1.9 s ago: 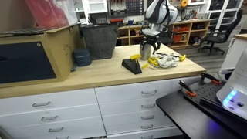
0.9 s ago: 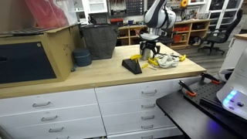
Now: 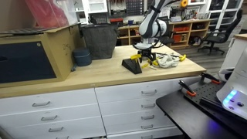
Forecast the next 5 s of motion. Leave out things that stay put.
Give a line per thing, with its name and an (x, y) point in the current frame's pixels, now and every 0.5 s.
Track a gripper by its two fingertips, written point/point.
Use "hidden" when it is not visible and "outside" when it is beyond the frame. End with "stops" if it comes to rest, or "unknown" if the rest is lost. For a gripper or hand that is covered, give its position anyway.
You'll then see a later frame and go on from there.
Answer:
small yellow T-handle hex key: (147, 67) (147, 67) (147, 67) (146, 66) (147, 55) (146, 44) (145, 35) (145, 32) (143, 35) (142, 37) (143, 33)
gripper: (151, 65)/(141, 63) (150, 66)/(142, 64) (145, 65)/(142, 65) (145, 64)/(143, 64) (147, 54)/(145, 53) (146, 42)/(145, 41) (146, 33)/(145, 31) (146, 29)/(145, 28) (144, 35)/(143, 34) (142, 35)/(141, 35) (143, 32)/(142, 31)

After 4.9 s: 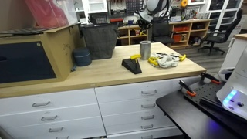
small yellow T-handle hex key: (143, 33) (142, 34) (140, 35) (138, 37) (141, 39) (143, 41) stops
gripper: (143, 32)/(142, 32) (142, 33)/(141, 32) (139, 36)/(137, 35) (137, 35)/(136, 34) (141, 38)/(140, 37) (144, 38)/(142, 36) (149, 42)/(143, 36) (147, 47)/(138, 42) (154, 41)/(142, 39) (166, 23)/(154, 26) (166, 22)/(154, 26)

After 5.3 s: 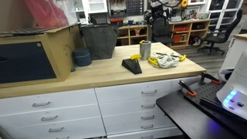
gripper: (165, 26)/(153, 30) (162, 34)/(152, 37) (161, 35)/(150, 36) (154, 34)/(144, 34) (148, 36)/(138, 36) (148, 38)/(139, 39) (148, 42)/(139, 42) (148, 41)/(139, 41) (146, 42)/(141, 42) (144, 42)/(141, 42) (143, 42)/(142, 42)

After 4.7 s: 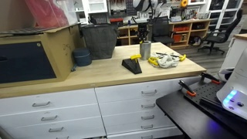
small yellow T-handle hex key: (142, 42) (144, 40) (144, 38) (141, 38) (138, 38) (137, 42) (137, 45) (137, 47) (136, 49) (134, 51) (134, 52)
gripper: (143, 42)/(142, 42) (144, 41)/(143, 41) (146, 32)/(144, 33) (141, 29)/(139, 29) (139, 33)/(137, 33) (138, 40)/(137, 40) (139, 43)/(137, 42) (139, 45)/(137, 44) (136, 47)/(135, 47) (135, 50)/(134, 49) (135, 50)/(134, 50)

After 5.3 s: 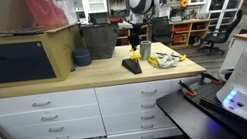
small yellow T-handle hex key: (134, 52) (131, 50) (129, 48) (129, 50) (131, 53) (135, 56) (137, 58) (137, 59) (137, 59) stops
gripper: (134, 50)/(133, 50) (132, 48)/(130, 47) (131, 46)/(129, 46) (129, 48)/(127, 48) (132, 51)/(130, 51) (137, 54)/(135, 54) (140, 57)/(138, 57) (139, 57)/(137, 57) stops

